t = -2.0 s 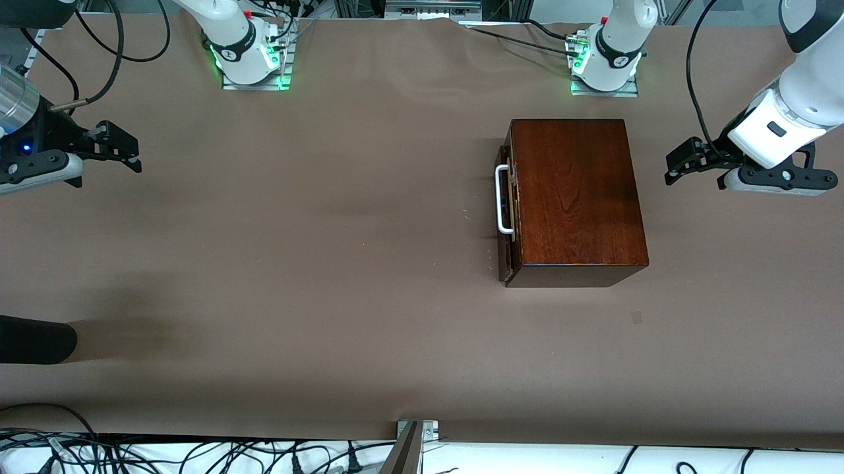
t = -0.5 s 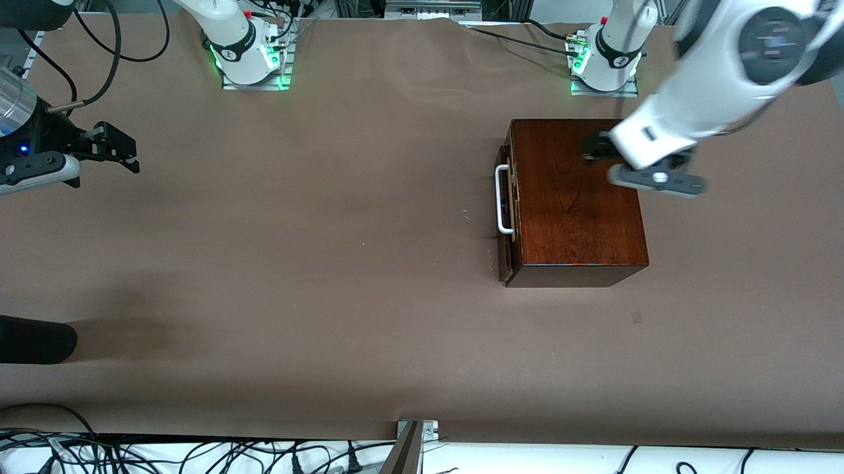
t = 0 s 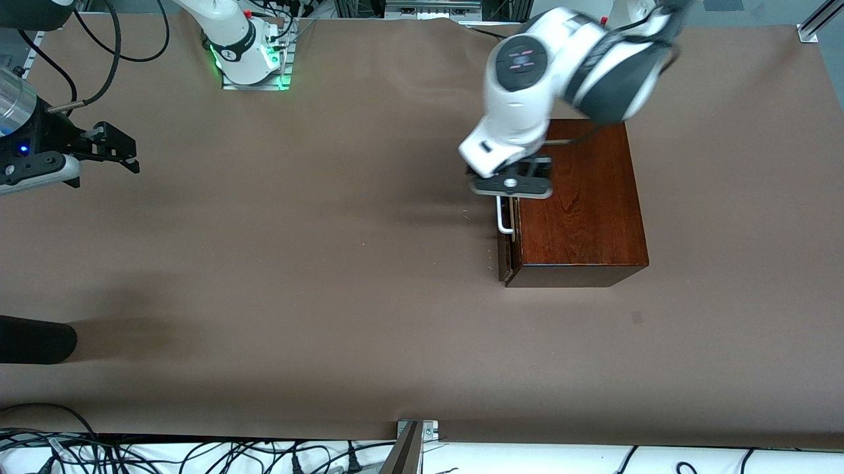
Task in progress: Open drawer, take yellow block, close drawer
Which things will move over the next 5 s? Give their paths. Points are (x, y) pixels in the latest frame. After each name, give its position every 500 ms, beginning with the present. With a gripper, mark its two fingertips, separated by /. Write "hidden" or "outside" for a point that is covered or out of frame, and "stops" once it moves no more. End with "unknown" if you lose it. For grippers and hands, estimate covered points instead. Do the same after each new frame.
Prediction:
wooden drawer with white handle: (564, 201) (564, 201) (564, 201) (562, 201) (549, 201) (538, 201) (529, 201) (521, 201) stops
yellow block: hidden hidden hidden hidden (514, 184) (504, 184) (497, 184) (490, 183) stops
robot's left gripper: (488, 178)/(531, 181) (471, 188)/(511, 187) (467, 201)/(504, 198) (465, 210)/(501, 207) (447, 210)/(483, 209) (432, 213)/(468, 211) (425, 211)/(461, 210) (419, 210)/(455, 207) (423, 206)/(460, 201) (427, 195)/(465, 190) (503, 182)/(551, 177)
robot's right gripper: (80, 182)/(135, 169) (80, 182)/(135, 169) (80, 182)/(135, 169) (80, 182)/(135, 169) (76, 182)/(131, 170) (75, 183)/(130, 171) (75, 183)/(130, 171) (74, 184)/(130, 172) (74, 185)/(129, 172) (74, 185)/(129, 173) (107, 186)/(156, 171)

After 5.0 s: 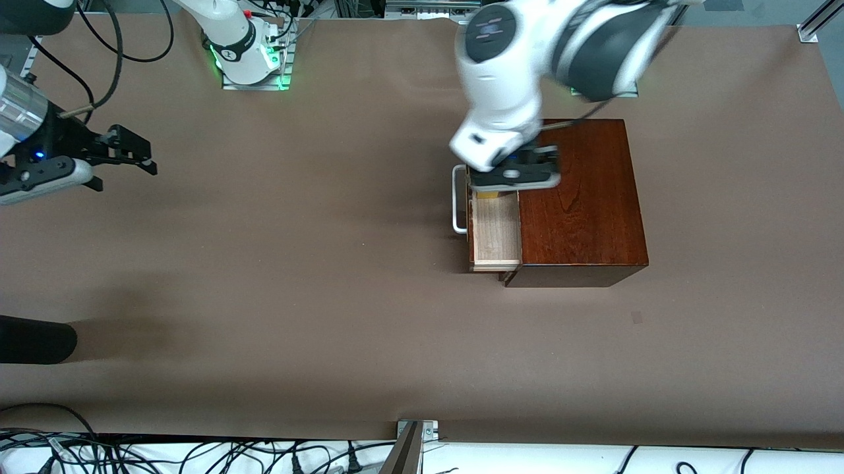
yellow block: (488, 183) (488, 183) (488, 183) (488, 183) (488, 183) (488, 183) (488, 183) (467, 183) (435, 184) (350, 218) (235, 269)
robot's left gripper: (497, 182)/(544, 178) (611, 194)/(663, 191) (673, 182)/(724, 187) (693, 183)/(744, 186) (690, 182)/(741, 185) (686, 182)/(737, 184) (685, 180)/(736, 182) (684, 176)/(735, 178) (684, 173)/(734, 175) (635, 141)/(685, 157) (538, 118)/(563, 158)
robot's right gripper: (104, 186)/(154, 171) (203, 203)/(242, 179) (354, 202)/(379, 167) (452, 186)/(458, 151) (484, 183)/(485, 150) (483, 193)/(484, 161) (481, 199)/(482, 172) (486, 197)/(487, 178) (450, 178)/(457, 156) (313, 257)/(336, 237) (213, 273)/(236, 262)

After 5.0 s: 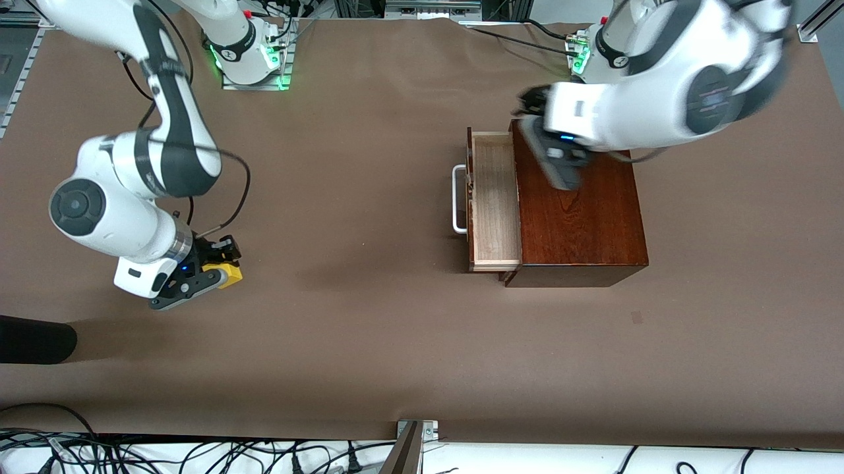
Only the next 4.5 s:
wooden drawer with white handle: (520, 201) (520, 201) (522, 201) (527, 201) (557, 201) (564, 201) stops
yellow block: (226, 274) (234, 260) (239, 250) stops
robot's left gripper: (527, 115)/(550, 155) (444, 117)/(456, 159) (438, 157)/(438, 195) (457, 173)/(455, 209) (490, 168)/(490, 206) (496, 167)/(498, 205) (552, 168)/(571, 211) (679, 203)/(721, 243) (693, 195)/(749, 210) (686, 185)/(738, 190)
robot's right gripper: (211, 273)/(234, 263) (222, 258)/(243, 253) (230, 246)/(250, 244) (228, 246)/(254, 244) (190, 246)/(230, 242) (137, 204)/(185, 195) (114, 186)/(164, 177) (91, 177)/(146, 169) stops

